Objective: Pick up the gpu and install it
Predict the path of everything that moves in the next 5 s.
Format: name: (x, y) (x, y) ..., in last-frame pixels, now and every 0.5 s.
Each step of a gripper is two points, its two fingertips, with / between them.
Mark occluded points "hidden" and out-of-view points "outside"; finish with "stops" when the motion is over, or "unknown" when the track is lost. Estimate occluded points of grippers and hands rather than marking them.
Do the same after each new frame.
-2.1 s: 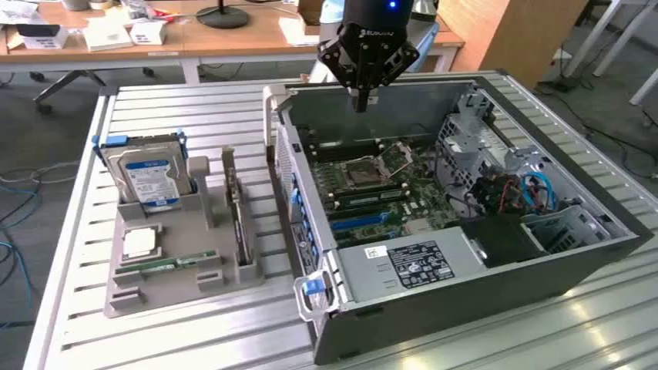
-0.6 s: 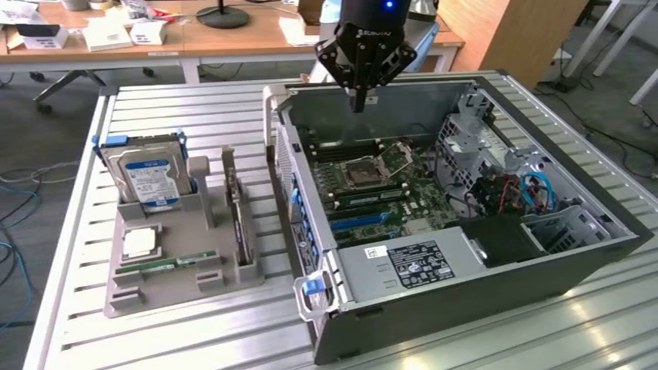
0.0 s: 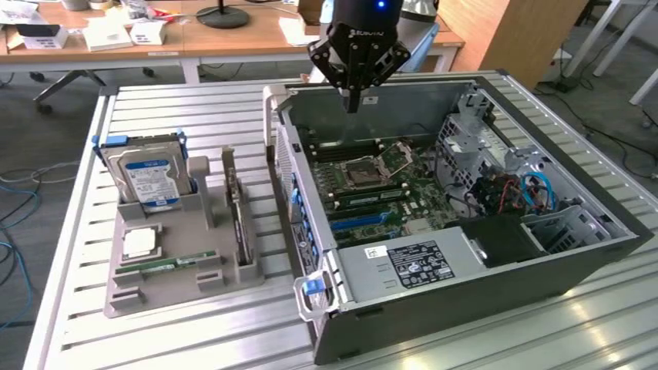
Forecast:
gripper: (348, 111)/(348, 111) (341, 112)/(341, 112) (333, 113)/(332, 113) (323, 114)/(322, 114) (313, 114)/(312, 114) (302, 115)/(302, 115) (292, 116)/(291, 116) (281, 117)/(280, 117) (269, 117)/(269, 118) (258, 118)/(258, 118) (248, 119)/(247, 119)

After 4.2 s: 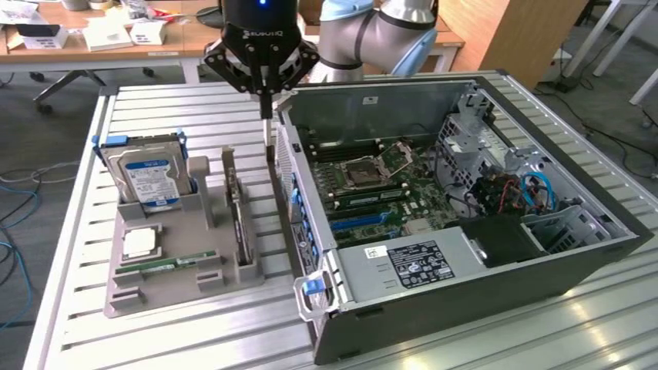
gripper: (265, 118)/(265, 118) (254, 119)/(254, 119) (244, 119)/(244, 119) (237, 120)/(237, 120) (237, 120)/(237, 120) (237, 120)/(237, 120) (237, 120)/(237, 120) (232, 120)/(232, 120) stops

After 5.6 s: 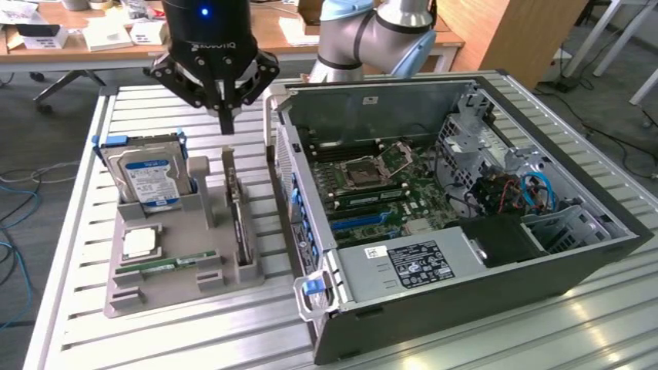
gripper: (229, 133)/(228, 133) (227, 138)/(226, 138) (225, 143)/(224, 143) (224, 147)/(224, 147) (224, 150)/(223, 150) (223, 151)/(223, 151) (224, 152)/(223, 152) (224, 153)/(223, 153) (224, 153)/(223, 153) (224, 153)/(223, 153) (230, 152)/(217, 153)

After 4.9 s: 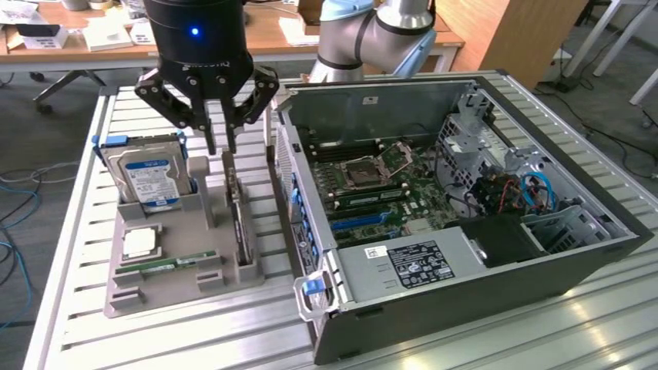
gripper: (229, 152)/(218, 153) (238, 151)/(209, 153) (242, 150)/(204, 153) (242, 150)/(204, 153) (242, 151)/(204, 154) (243, 155)/(205, 158) (243, 159)/(206, 162) (243, 162)/(207, 166) (244, 165)/(207, 168) stops

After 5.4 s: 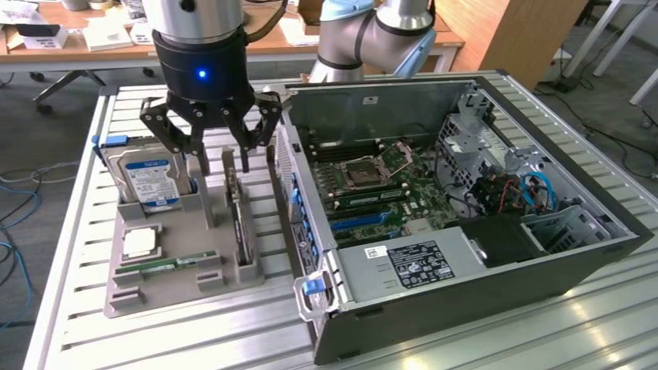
gripper: (244, 171)/(208, 174) (245, 175)/(209, 178) (245, 179)/(210, 182) (245, 183)/(211, 186) (246, 187)/(212, 190) (246, 191)/(212, 194) (247, 195)/(213, 198) (247, 197)/(214, 201) stops

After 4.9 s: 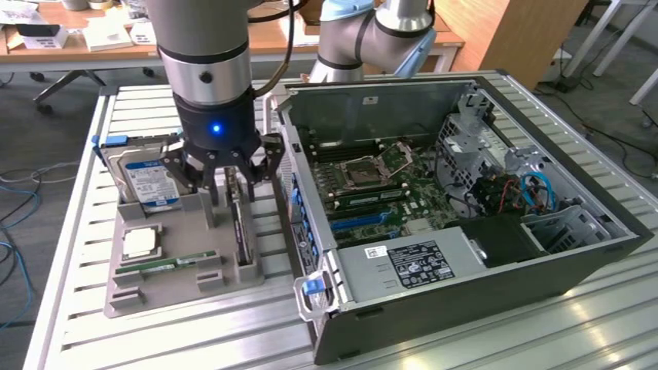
gripper: (250, 199)/(218, 203) (251, 204)/(219, 207) (251, 208)/(219, 211) (252, 212)/(220, 215) (252, 215)/(221, 219) (252, 217)/(221, 221) (253, 217)/(223, 221) (254, 220)/(223, 224) stops

